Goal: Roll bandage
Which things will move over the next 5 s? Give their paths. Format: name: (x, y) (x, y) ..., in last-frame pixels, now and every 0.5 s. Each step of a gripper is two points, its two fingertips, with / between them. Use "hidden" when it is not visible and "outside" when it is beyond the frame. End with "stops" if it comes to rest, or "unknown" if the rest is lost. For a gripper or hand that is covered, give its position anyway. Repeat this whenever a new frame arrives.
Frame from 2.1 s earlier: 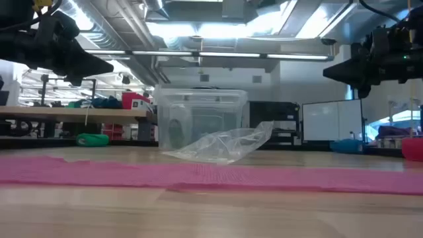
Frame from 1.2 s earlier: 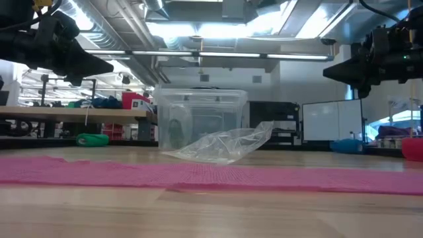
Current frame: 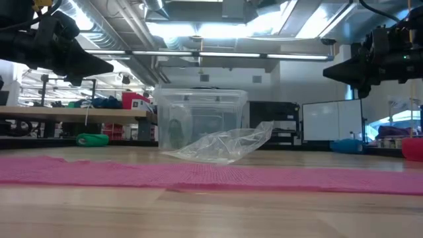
robot's left gripper: (113, 72)/(113, 72) (113, 72)/(113, 72) (113, 72)/(113, 72) (113, 72)/(113, 72) (113, 72)/(113, 72) (116, 59)/(116, 59) (112, 42)/(112, 42) (122, 43)/(122, 43) (139, 28)/(139, 28) (142, 34)/(142, 34) (140, 47)/(140, 46)
robot's right gripper: (322, 74)/(322, 76) (322, 74)/(322, 76) (322, 75)/(322, 76) (322, 74)/(322, 76) (322, 74)/(322, 76) (322, 70)/(322, 71) (331, 29)/(330, 31) (340, 10)/(339, 12) outside outside/(368, 19) outside

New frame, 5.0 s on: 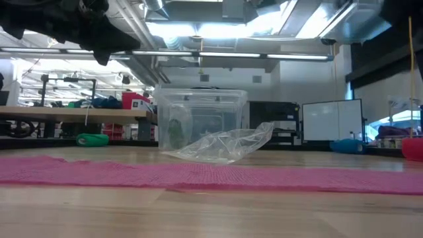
pink bandage: (211, 177) (211, 177) (211, 177) (211, 177) (211, 178) (213, 173) (219, 144) (204, 132) (192, 134) (190, 137) (187, 140)
robot's left gripper: (140, 47)/(140, 46) (140, 48)/(140, 48) (140, 50)/(140, 50) (140, 50)/(140, 50) (139, 52)/(139, 52) outside outside (227, 17)/(228, 14) (234, 18)/(238, 10) (232, 32)/(236, 26) (235, 51)/(239, 47)
robot's right gripper: outside outside outside outside outside outside (318, 18)/(311, 21) (254, 24)/(249, 26) (245, 34)/(240, 36) (245, 34)/(240, 35) (240, 47)/(235, 48)

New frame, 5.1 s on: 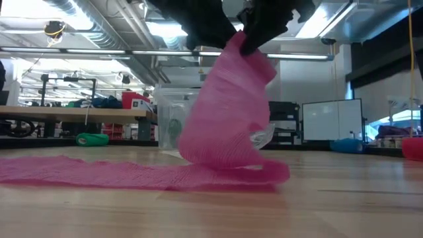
pink bandage: (186, 140) (179, 134) (166, 124) (142, 106) (172, 117) (189, 110) (193, 112) (193, 112) (190, 113) (181, 124) (181, 127)
robot's left gripper: (237, 53)/(240, 50) (235, 52)/(235, 52) outside outside outside outside outside outside outside outside (223, 3)/outside
robot's right gripper: (240, 48)/(235, 49) (261, 43)/(254, 45) outside/(294, 5) outside outside outside outside/(253, 9) (258, 3)/(255, 11) (257, 5)/(255, 12) (258, 23)/(260, 27) (256, 20)/(259, 24)

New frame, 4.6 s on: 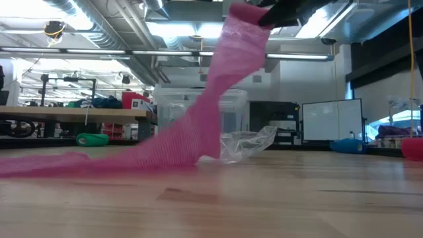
pink bandage: (180, 126) (181, 127) (182, 128) (183, 132) (182, 139) (182, 139) (182, 139) (181, 138) (181, 138) (181, 139) (210, 136)
robot's left gripper: (212, 0)/outside (223, 2)/outside (223, 3)/outside (215, 28)/(219, 25) (220, 40)/(222, 38) (224, 41)/(227, 38) (223, 47)/(228, 42) (231, 50)/(235, 47) (230, 51)/(232, 50) (231, 49)/(231, 49) (278, 31)/(279, 30)
robot's right gripper: (258, 23)/(261, 27) (256, 19)/(259, 24) (256, 20)/(259, 25) (250, 64)/(250, 65) (244, 65)/(245, 66) (244, 64)/(244, 66) (244, 64)/(244, 66) (242, 60)/(242, 62) (242, 59)/(241, 61) (283, 35)/(274, 48) (348, 37)/(332, 50)

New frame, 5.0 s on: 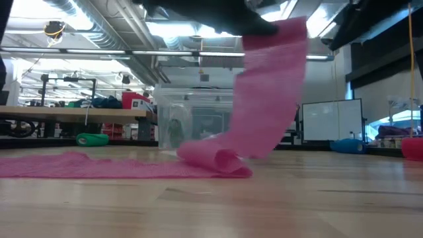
pink bandage: (210, 136) (211, 147) (211, 154) (208, 157) (202, 160) (202, 160) (203, 160) (204, 161) (204, 161) (202, 161) (198, 160)
clear plastic wrapper: (227, 146) (224, 146) (222, 146) (216, 146) (208, 146) (205, 146) (200, 146) (200, 146) (200, 146) (193, 147) (185, 147)
robot's left gripper: (278, 31)/(279, 30) (308, 94)/(306, 98) (305, 102)/(305, 107) (299, 105)/(304, 108) (258, 103)/(265, 100) (262, 148)/(271, 147) (268, 136)/(277, 134) (255, 105)/(262, 101) (235, 138)/(242, 135) (201, 165)/(208, 164) (179, 175)/(183, 177)
robot's right gripper: (348, 37)/(332, 50) (353, 83)/(339, 91) (341, 113)/(328, 116) (353, 130)/(339, 126) (352, 128)/(338, 125) (333, 146)/(326, 139) (326, 124)/(317, 133) (316, 103)/(303, 103) (302, 123)/(291, 118) (276, 127)/(266, 125) (300, 149)/(289, 139)

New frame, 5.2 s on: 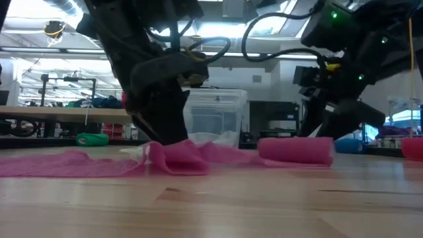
pink bandage: (196, 160) (193, 159) (193, 159) (193, 159) (194, 159) (192, 159) (192, 159) (185, 158) (164, 158) (155, 149) (126, 158)
clear plastic wrapper: (182, 147) (180, 147) (180, 147) (180, 147) (180, 147) (180, 147) (180, 147) (180, 147) (140, 147) (126, 147) (123, 147)
robot's left gripper: (169, 178)/(172, 181) (170, 178)/(173, 181) (172, 177)/(176, 180) (172, 176)/(176, 180) (172, 176)/(176, 180) (174, 175)/(178, 179) (176, 174)/(180, 178) (175, 175)/(178, 179) (131, 184)/(129, 192) (114, 185)/(110, 193) (121, 178)/(118, 187)
robot's right gripper: (312, 149)/(301, 138) (274, 106)/(263, 109) (290, 111)/(270, 116) (275, 118)/(259, 123) (281, 147)/(270, 140) (283, 141)/(274, 133) (285, 111)/(264, 113) (270, 149)/(264, 136) (277, 161)/(271, 147) (303, 161)/(295, 145) (299, 148)/(291, 138)

